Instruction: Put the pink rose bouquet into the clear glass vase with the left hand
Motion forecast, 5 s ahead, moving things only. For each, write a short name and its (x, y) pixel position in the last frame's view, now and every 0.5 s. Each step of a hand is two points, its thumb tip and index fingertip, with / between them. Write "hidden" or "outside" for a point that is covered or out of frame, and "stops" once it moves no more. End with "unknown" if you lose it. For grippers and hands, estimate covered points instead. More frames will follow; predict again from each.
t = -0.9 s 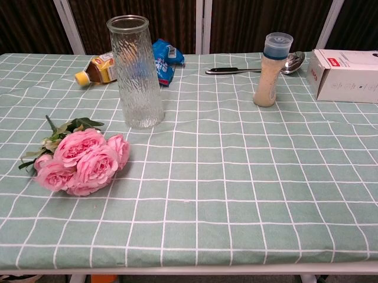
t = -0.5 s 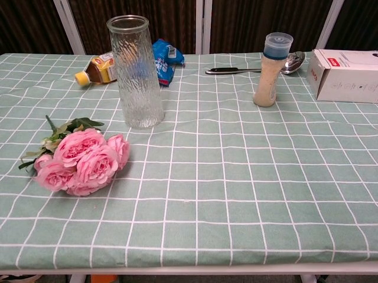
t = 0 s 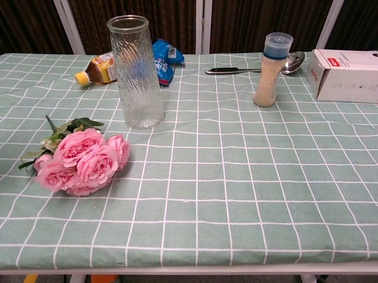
pink rose bouquet: (77, 157) (77, 157) (77, 157) (77, 157) (70, 160) (52, 158) (25, 116) hidden hidden hidden hidden
left robot hand: outside (0, 164)/(60, 97) (37, 188)/(102, 119) (58, 195)/(123, 131) (66, 194)/(122, 145) (68, 187)/(103, 156) (42, 140)/(64, 112) outside outside outside outside

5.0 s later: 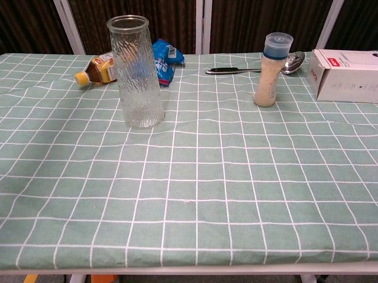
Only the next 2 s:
pink rose bouquet: hidden (109, 5) (117, 8) (126, 9) (133, 9)

